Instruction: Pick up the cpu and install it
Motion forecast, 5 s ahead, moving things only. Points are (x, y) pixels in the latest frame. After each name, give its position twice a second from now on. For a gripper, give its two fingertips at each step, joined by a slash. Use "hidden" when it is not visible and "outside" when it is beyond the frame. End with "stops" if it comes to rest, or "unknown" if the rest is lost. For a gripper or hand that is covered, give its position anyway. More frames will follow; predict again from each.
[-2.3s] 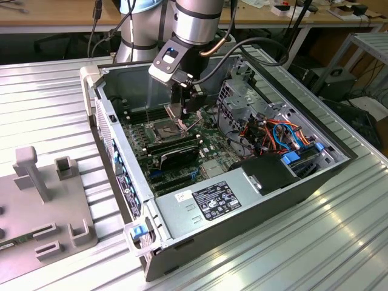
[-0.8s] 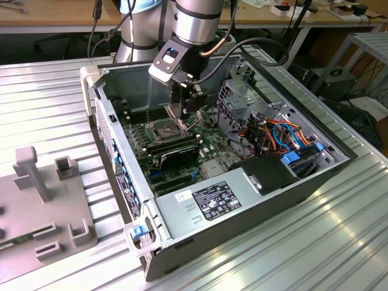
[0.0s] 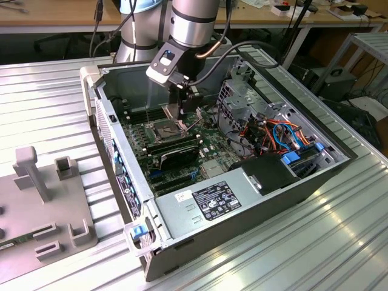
square silver CPU chip: (173, 112) (171, 113) (169, 114) (169, 115) (169, 115) (169, 115) (169, 116) (168, 117) (168, 120) (168, 122) (167, 124)
gripper: (181, 121)/(174, 108) (179, 122)/(172, 109) (177, 123)/(170, 111) (177, 125)/(170, 113) (177, 125)/(170, 113) (177, 125)/(170, 113) (177, 125)/(170, 113) (176, 127)/(169, 115) (176, 129)/(169, 117) (175, 131)/(168, 119) (175, 133)/(168, 121)

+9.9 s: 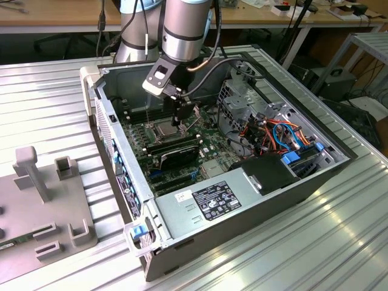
gripper: (176, 127)/(168, 114) (177, 128)/(168, 114) (177, 128)/(168, 114) (177, 128)/(168, 114) (175, 126)/(170, 118) (173, 122)/(172, 122) (173, 123)/(173, 123) (173, 123)/(173, 123) (173, 123)/(173, 123) (173, 122)/(173, 122) (174, 119)/(174, 119)

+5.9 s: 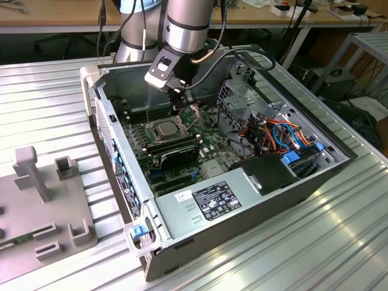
gripper: (174, 117)/(174, 117) (176, 117)/(176, 117) (178, 116)/(178, 116) (178, 117)/(178, 117) (178, 118)/(178, 118) (182, 117)/(182, 117) (184, 116)/(184, 116) stops

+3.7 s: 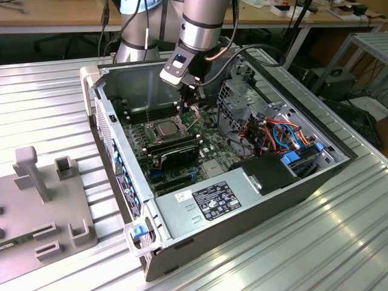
gripper: (185, 114)/(185, 114) (185, 114)/(185, 114) (185, 114)/(185, 114) (186, 114)/(186, 113) (187, 113)/(187, 113) (187, 113)/(187, 113) (187, 113)/(187, 113) (187, 113)/(187, 112) (187, 112)/(187, 112) (189, 112)/(189, 112) (194, 111)/(194, 111)

